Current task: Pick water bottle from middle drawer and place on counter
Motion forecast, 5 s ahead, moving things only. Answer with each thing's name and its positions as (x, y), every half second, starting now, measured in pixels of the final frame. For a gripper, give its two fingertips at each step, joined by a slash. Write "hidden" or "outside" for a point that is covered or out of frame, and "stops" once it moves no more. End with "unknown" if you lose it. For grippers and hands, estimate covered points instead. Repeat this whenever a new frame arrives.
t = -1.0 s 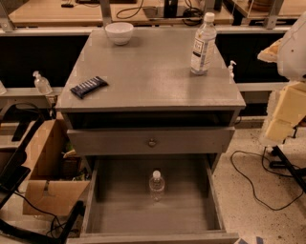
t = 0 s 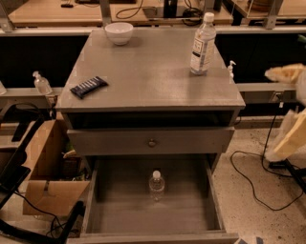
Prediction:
gripper with yellow fingers: (266, 73)/(267, 157) (258, 82)/(251, 158) (250, 91)/(234, 159) (244, 98)/(227, 164) (223, 118)/(203, 180) (196, 145)/(173, 200) (185, 154)/(162, 206) (180, 157)/(156, 206) (176, 159)/(153, 202) (172, 163)/(151, 201) (164, 167)/(146, 198)

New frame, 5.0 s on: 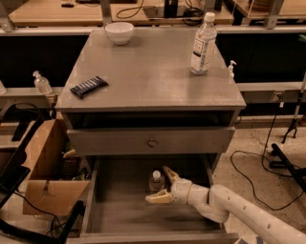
small clear water bottle: (157, 186) (153, 186) (158, 177) (163, 156) (162, 118) (148, 70) (138, 51) (131, 46) (130, 41) (132, 35) (131, 35)
gripper with yellow fingers: (164, 167)/(146, 198) (155, 171)/(142, 189) (158, 162)/(146, 177) (163, 139)/(150, 154) (161, 99)/(147, 116) (147, 53)/(131, 67) (137, 35)/(121, 47) (130, 31)/(114, 42) (129, 26)/(113, 36) (131, 22)/(117, 29) (131, 24)/(117, 30)

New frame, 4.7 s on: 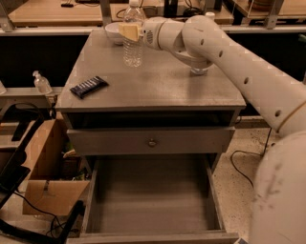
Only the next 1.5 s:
small clear water bottle: (133, 33) (130, 36) (127, 40) (125, 42)
gripper with yellow fingers: (132, 21)/(119, 27) (130, 25)/(116, 31) (127, 30)/(114, 34) (125, 32)/(112, 37)

